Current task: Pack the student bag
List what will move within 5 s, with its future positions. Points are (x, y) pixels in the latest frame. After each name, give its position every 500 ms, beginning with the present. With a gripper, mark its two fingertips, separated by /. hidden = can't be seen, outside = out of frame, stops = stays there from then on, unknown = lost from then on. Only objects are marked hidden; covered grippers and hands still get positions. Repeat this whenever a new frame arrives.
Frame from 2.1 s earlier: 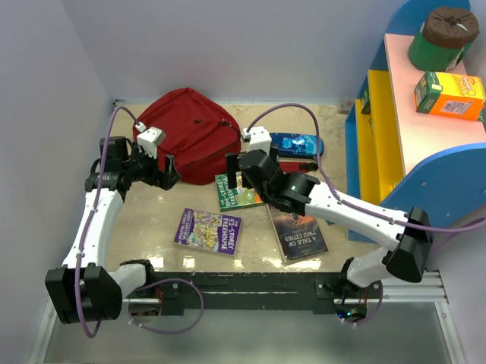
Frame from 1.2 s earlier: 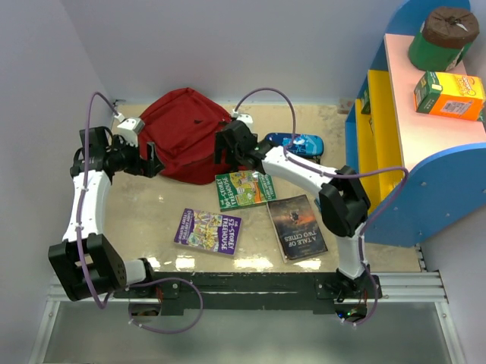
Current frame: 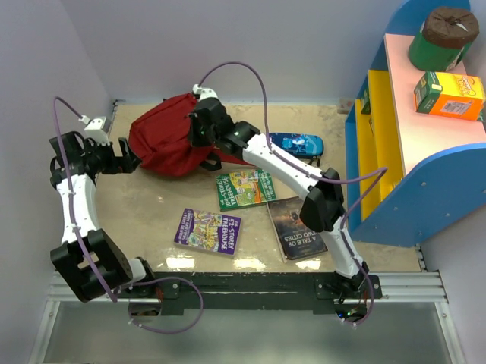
red backpack: (175, 137) (189, 191) (194, 196) stops
blue pencil case: (294, 145) (297, 134) stops
robot's left gripper: (118, 159)/(141, 160) (130, 151)/(152, 157) (171, 154)/(185, 168) (191, 157)/(196, 178) (199, 165)/(200, 185) (205, 177)/(205, 183) (203, 175)/(203, 175) (201, 175)/(201, 181) (200, 176)/(200, 185) (202, 177)/(202, 178) (200, 182)/(200, 182)
robot's right gripper: (189, 137)/(189, 137) (239, 208)/(239, 208) (236, 203)/(256, 197) (225, 196)/(242, 194) (228, 205)/(241, 205) (230, 206)/(240, 206) (230, 206)/(239, 206) (226, 199)/(236, 199) (227, 200)/(237, 200) (227, 200)/(237, 200) (218, 175)/(231, 177)

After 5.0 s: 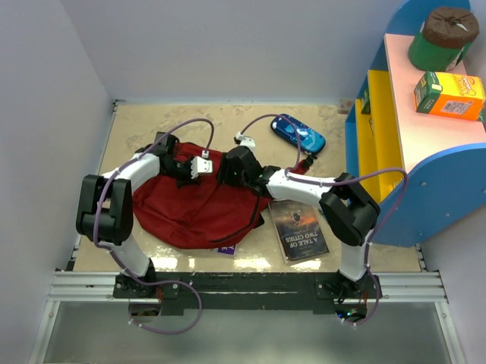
robot's left gripper: (201, 183)/(201, 183) (201, 181)/(201, 181) (200, 180)/(200, 180) (189, 181)/(189, 181) (170, 206)/(170, 206) (166, 188)/(169, 199) (184, 174)/(190, 183) (191, 180)/(198, 193) (192, 182)/(200, 197) (192, 185)/(192, 185) (188, 175)/(188, 175)
robot's right gripper: (217, 176)/(230, 177) (217, 172)/(229, 174) (219, 174)/(219, 174) (219, 173)/(219, 173) (220, 173)/(221, 173) (214, 168)/(228, 171) (209, 175)/(224, 177) (221, 190)/(236, 193) (223, 196)/(238, 198) (223, 198)/(237, 200) (230, 197)/(247, 201)

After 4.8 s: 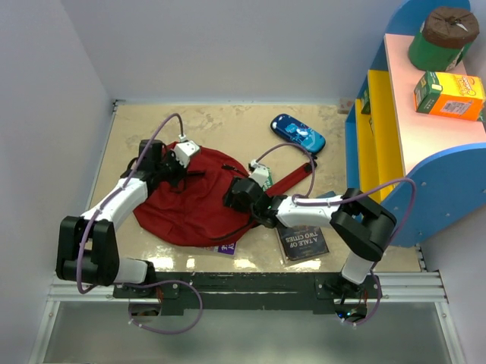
small teal wallet: (332, 208) (332, 208) (332, 208) (332, 208) (332, 208) (332, 209) (332, 209) (332, 210) (321, 202) hidden hidden
robot's right gripper: (224, 197)/(238, 201) (269, 186)/(289, 196) (318, 200)/(334, 212) (320, 194)/(334, 205) (322, 196)/(334, 204) (320, 195)/(331, 202) (320, 197)/(324, 200) (321, 198)/(321, 198) (313, 188)/(313, 188) (282, 158)/(282, 158) (235, 178)/(235, 178)

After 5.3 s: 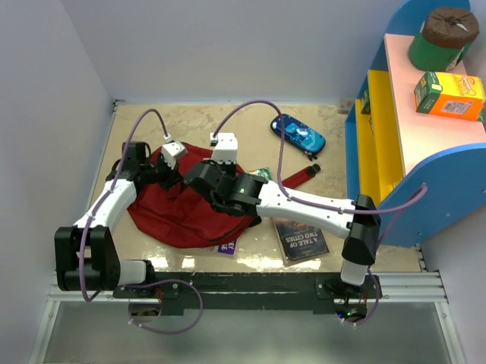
small teal wallet: hidden hidden hidden (241, 192) (228, 185) (207, 181) (201, 179) (197, 179) (195, 180) stops
robot's right gripper: (219, 168)/(219, 168) (256, 181)/(282, 187) (244, 184)/(265, 189) (249, 190)/(252, 190) (237, 179)/(238, 180) (216, 180)/(217, 180) (209, 178)/(210, 179) (206, 176)/(206, 176) (198, 178)/(199, 179) (206, 179)/(206, 179) (192, 178)/(193, 179)

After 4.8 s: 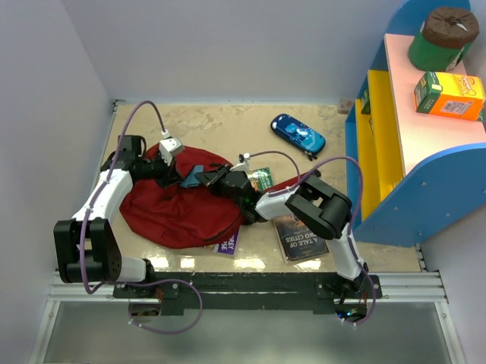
robot's left gripper: (183, 178)/(183, 178) (182, 181)/(182, 181) (183, 181)/(183, 181) (183, 181)/(183, 181) (183, 181)/(183, 181) (180, 181)/(184, 187) (164, 184)/(166, 192) (163, 198)/(164, 206) (167, 198)/(167, 210) (170, 194)/(170, 206) (173, 200)/(173, 203)
robot's right gripper: (197, 175)/(197, 175) (178, 178)/(178, 178) (183, 183)/(187, 184) (188, 183)/(188, 183) (181, 183)/(181, 183) (193, 185)/(203, 188) (183, 217)/(197, 214) (196, 222)/(209, 219) (200, 224)/(212, 222) (203, 227)/(214, 225) (205, 228)/(214, 226)

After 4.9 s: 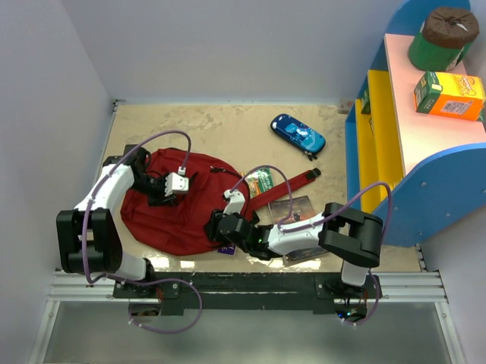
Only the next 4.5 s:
robot's left gripper: (174, 199)/(174, 204) (174, 198)/(174, 198) (179, 204)/(179, 204) (178, 203)/(178, 203) (178, 202)/(178, 202) (179, 194)/(179, 194) (183, 180)/(183, 180) (190, 176)/(190, 176) stops
robot's right gripper: (204, 228)/(214, 226) (204, 228)/(216, 226) (176, 218)/(193, 213) (176, 223)/(189, 218) (178, 225)/(180, 223) (181, 230)/(181, 230) (185, 231)/(185, 231) (190, 228)/(190, 228) (187, 234)/(199, 228) (180, 222)/(196, 215)

